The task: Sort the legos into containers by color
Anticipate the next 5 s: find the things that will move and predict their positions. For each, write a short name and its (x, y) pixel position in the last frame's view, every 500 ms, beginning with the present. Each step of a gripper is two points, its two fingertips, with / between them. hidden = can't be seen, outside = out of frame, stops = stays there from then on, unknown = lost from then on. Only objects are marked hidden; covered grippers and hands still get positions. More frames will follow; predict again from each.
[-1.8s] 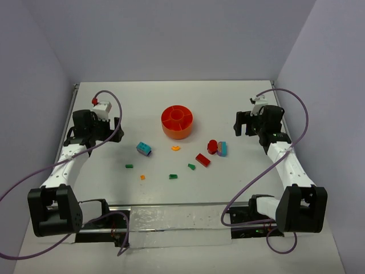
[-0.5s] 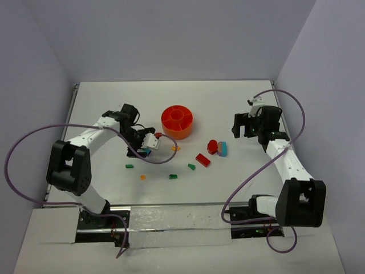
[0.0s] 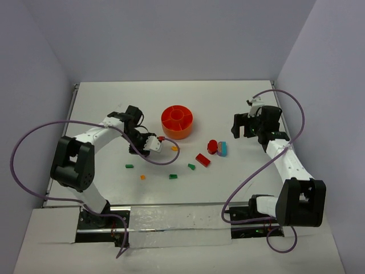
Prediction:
teal rounded lego with printed face: (144, 148) hidden hidden hidden hidden hidden (179, 131) (179, 133) (178, 137) (178, 140) (178, 141)
small purple lego: hidden hidden hidden hidden hidden hidden (185, 133) (185, 135) (184, 139) (184, 142) (185, 143)
robot's left gripper: (148, 147)/(144, 156) (145, 147)/(140, 157) (147, 147)/(142, 156) (149, 144)/(146, 150) (173, 127)/(173, 133) (179, 127)/(179, 131) (179, 127)/(179, 131) (180, 129)/(180, 133) (180, 130)/(179, 137) (180, 133)/(179, 140) (180, 137)/(180, 141)
robot's right gripper: (232, 130)/(249, 126) (232, 130)/(249, 126) (232, 130)/(249, 126) (229, 131)/(246, 127) (206, 128)/(215, 119) (190, 135)/(195, 126) (187, 136)/(189, 128) (186, 135)/(187, 131) (184, 140)/(185, 136) stops

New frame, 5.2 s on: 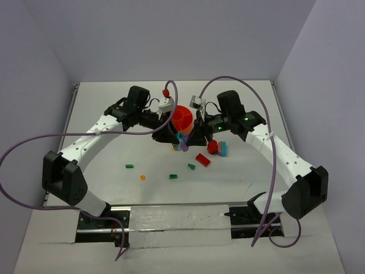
teal rounded lego with printed face: (179, 142) (165, 126) (172, 102) (174, 106) (175, 110) (177, 113) (177, 116) (177, 118) stops
small purple lego: (185, 143) (197, 139) (200, 131) (200, 129) (200, 128) (199, 128) (197, 122) (195, 116) (190, 116) (189, 119) (188, 123)
robot's left gripper: (180, 137)/(179, 142) (165, 121)/(167, 126) (170, 97)/(174, 101) (172, 102)/(176, 106) (174, 108)/(177, 111) (175, 109)/(179, 113) (173, 106)/(182, 114) (156, 84)/(167, 92) (146, 91)/(157, 98) stops
robot's right gripper: (186, 143)/(188, 138) (196, 141)/(199, 135) (199, 132)/(203, 127) (199, 129)/(203, 125) (199, 128)/(203, 125) (199, 128)/(203, 125) (199, 127)/(203, 124) (194, 116)/(199, 113) (188, 116)/(193, 112) (187, 121)/(191, 117) (185, 126)/(191, 119)

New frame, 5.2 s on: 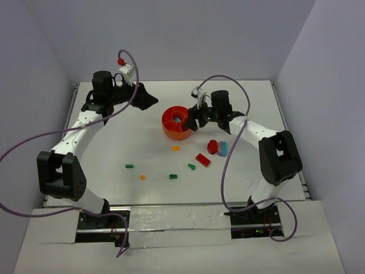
robot's left gripper: (147, 93)/(158, 100) (146, 92)/(157, 101) (145, 96)/(157, 106) (145, 99)/(156, 109) (145, 104)/(157, 113) (145, 107)/(156, 117) (145, 108)/(156, 118) (145, 107)/(156, 118) (146, 108)/(157, 118) (148, 108)/(159, 119) (150, 112)/(161, 119)
robot's right gripper: (183, 125)/(191, 117) (213, 116)/(223, 109) (223, 141)/(234, 138) (219, 148)/(233, 146) (210, 144)/(228, 144) (219, 146)/(228, 132) (220, 152)/(222, 137) (220, 156)/(221, 141) (222, 159)/(223, 145) (221, 157)/(222, 146) (221, 146)/(224, 133)

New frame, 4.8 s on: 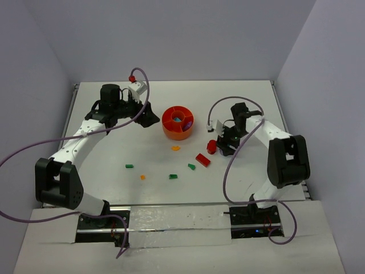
long teal lego brick: hidden (204, 138) hidden hidden hidden (186, 143) (178, 142) (179, 142) (180, 143) stops
purple lego with tan patch: (222, 148) (200, 136) hidden hidden hidden (182, 142) (173, 140) (174, 140) (175, 141) stops
robot's left gripper: (149, 110)/(160, 119) (164, 120)/(173, 125) (179, 132)/(187, 134) (184, 135)/(190, 136) (187, 136)/(189, 136) (185, 137)/(188, 137) (173, 136)/(174, 139) (174, 136)/(174, 141) (177, 136)/(177, 141) stops
robot's right gripper: (224, 155)/(226, 143) (202, 142)/(205, 127) (191, 147)/(194, 132) (189, 147)/(192, 132) (187, 147)/(190, 131) (187, 150)/(192, 129) (191, 141)/(197, 124) (187, 139)/(187, 127) (183, 137)/(183, 130) (181, 140)/(181, 135) (181, 143)/(181, 137)

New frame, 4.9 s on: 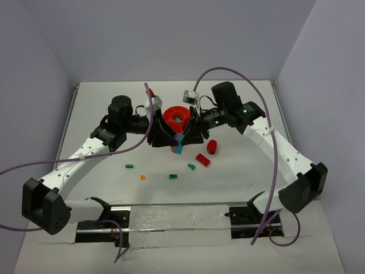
long teal lego brick: (180, 144) (182, 146) (182, 147) (193, 136) (190, 118) (185, 105) (179, 107) (177, 114) stops
purple lego with tan patch: (175, 143) (176, 145) (173, 146) (163, 131) (155, 118) (149, 111) (146, 110) (145, 110) (146, 108) (153, 107) (167, 103)
robot's left gripper: (178, 136)/(178, 143) (179, 139)/(179, 144) (176, 139)/(175, 144) (164, 125)/(166, 130) (152, 105)/(156, 109) (148, 107)/(152, 111) (145, 104)/(149, 108) (144, 104)/(148, 108) (145, 103)/(149, 107) (156, 103)/(159, 108) (166, 95)/(169, 98)
robot's right gripper: (181, 143)/(181, 137) (182, 145)/(182, 139) (184, 147)/(184, 140) (194, 137)/(196, 130) (193, 111)/(198, 105) (185, 106)/(189, 101) (178, 108)/(181, 103) (177, 115)/(180, 109) (176, 117)/(181, 104) (178, 106)/(186, 94) (184, 110)/(192, 100)

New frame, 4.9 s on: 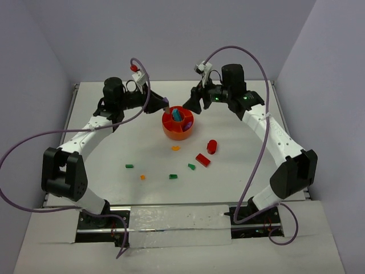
purple lego with tan patch: (165, 106) (171, 91) (163, 76) (157, 72) (155, 71) (154, 70) (165, 81) (183, 98) (198, 113) (193, 119) (191, 119)
robot's left gripper: (166, 100)/(168, 104) (167, 87)/(171, 86) (158, 75)/(159, 70) (152, 71)/(149, 64) (152, 73)/(150, 66) (152, 72)/(150, 65) (153, 79)/(146, 58) (128, 88)/(132, 71) (119, 92)/(130, 80) (118, 96)/(129, 84) (116, 98)/(127, 86)
robot's right gripper: (183, 106)/(190, 95) (184, 108)/(193, 99) (180, 85)/(191, 78) (161, 79)/(171, 72) (151, 74)/(160, 67) (153, 69)/(155, 67) (153, 70)/(156, 68) (194, 86)/(197, 85) (197, 111)/(200, 112) (193, 116)/(195, 118) (191, 114)/(193, 116)

